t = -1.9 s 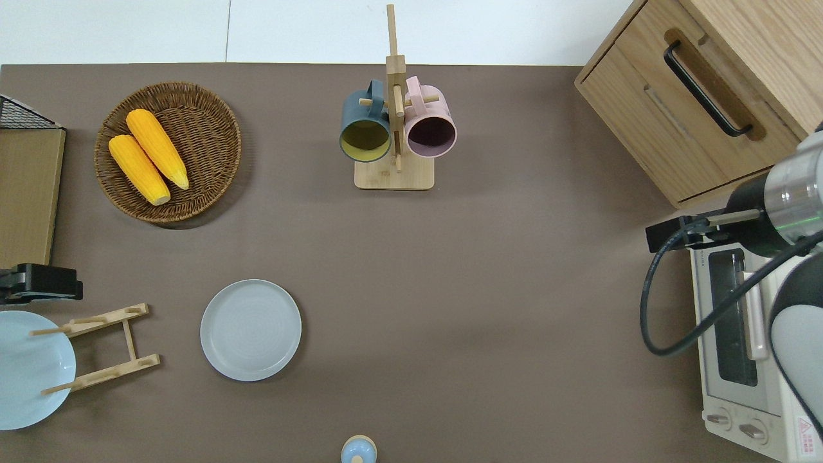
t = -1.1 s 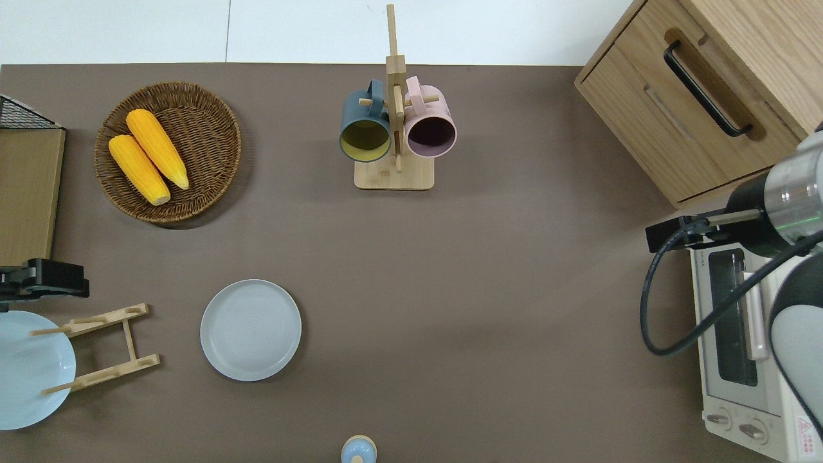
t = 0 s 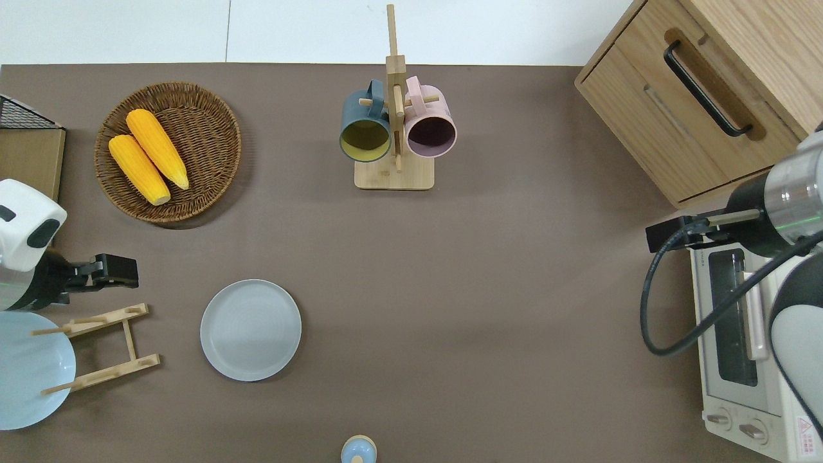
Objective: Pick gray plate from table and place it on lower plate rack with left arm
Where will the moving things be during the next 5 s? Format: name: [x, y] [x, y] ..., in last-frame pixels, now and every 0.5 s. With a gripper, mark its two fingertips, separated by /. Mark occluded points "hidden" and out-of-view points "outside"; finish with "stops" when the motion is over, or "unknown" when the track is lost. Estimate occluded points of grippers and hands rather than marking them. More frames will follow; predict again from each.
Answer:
gray plate: [251, 329] [251, 329] [251, 329] [251, 329] [251, 329] [251, 329] [251, 329] [249, 331] [248, 327] [240, 321] [216, 317]
left gripper: [138, 274]/[135, 280] [151, 276]/[149, 283] [184, 291]/[181, 297] [200, 312]/[197, 317] [213, 329]/[211, 334] [227, 332]/[222, 339] [220, 331]/[216, 338] [220, 330]/[216, 337] [218, 325]/[214, 332] [208, 319]/[204, 325] [184, 311]/[180, 318]

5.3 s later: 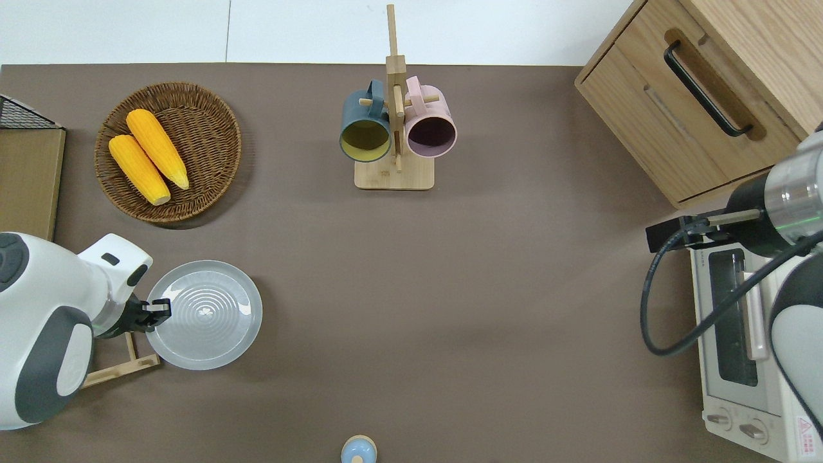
gray plate: [203, 315] [136, 336] [65, 357] [70, 353] [85, 350] [91, 348] stops
left gripper: [171, 307]/[167, 314] [115, 322]/[112, 328] [68, 328]/[66, 334] [71, 317]/[70, 322] [83, 311]/[82, 316] [90, 306]/[86, 313] [98, 300]/[90, 309] [137, 280]/[128, 290] [165, 279]/[153, 292] [121, 287]/[118, 296] [109, 298]/[105, 306]

